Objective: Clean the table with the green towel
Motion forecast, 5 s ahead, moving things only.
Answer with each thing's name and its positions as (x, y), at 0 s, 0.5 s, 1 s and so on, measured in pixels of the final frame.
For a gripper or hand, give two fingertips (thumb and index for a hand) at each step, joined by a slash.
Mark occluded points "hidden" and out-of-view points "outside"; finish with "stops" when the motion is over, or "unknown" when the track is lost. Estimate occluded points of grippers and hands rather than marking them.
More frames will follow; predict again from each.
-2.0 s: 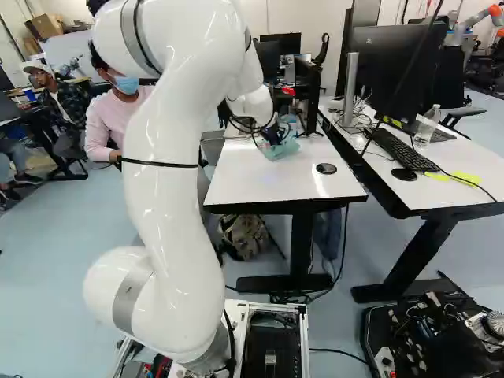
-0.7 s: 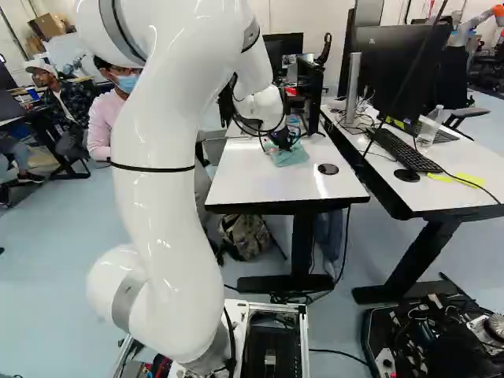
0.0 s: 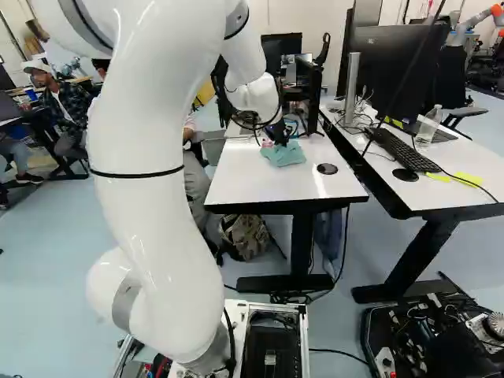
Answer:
green towel: (283, 154) (275, 157) (269, 160) (265, 161) (266, 161) (271, 160) (285, 161) (298, 161) (311, 165) (327, 167) (329, 174)
robot's right gripper: (284, 153)/(287, 153) (276, 155)/(279, 155) (268, 156)/(271, 157) (266, 159)/(269, 159) (266, 159)/(269, 159) (271, 154)/(274, 154) (284, 154)/(287, 155) (298, 158)/(301, 158) (313, 161)/(317, 162) (329, 163)/(332, 164) (336, 162)/(340, 163)

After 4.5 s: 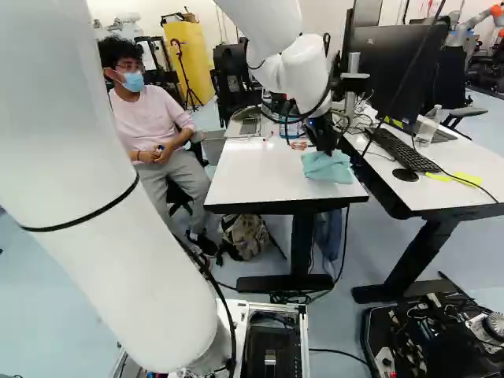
green towel: (327, 167) (329, 174) (330, 180) (332, 184) stops
human hand on the left: (157, 152)/(161, 156) (158, 151)/(162, 155) (158, 151)/(163, 155) (158, 150)/(163, 154) (158, 149)/(162, 153) (161, 152)/(166, 155) (171, 160)/(176, 163) (180, 168)/(186, 172) (187, 169)/(193, 173) (193, 166)/(198, 169) (196, 164)/(202, 167)
human hand on the right: (160, 147)/(155, 155) (160, 147)/(155, 155) (161, 147)/(156, 155) (161, 146)/(156, 154) (161, 146)/(156, 154) (164, 148)/(160, 156) (173, 153)/(172, 161) (182, 157)/(183, 166) outside outside outside
robot's right gripper: (329, 163)/(332, 164) (336, 162)/(340, 163) (326, 158)/(350, 166) (319, 154)/(358, 166) (314, 155)/(352, 165) (304, 155)/(340, 164) (287, 156)/(322, 164) (266, 159)/(299, 165) (245, 164)/(278, 167) (230, 168)/(264, 170) (221, 172)/(255, 172)

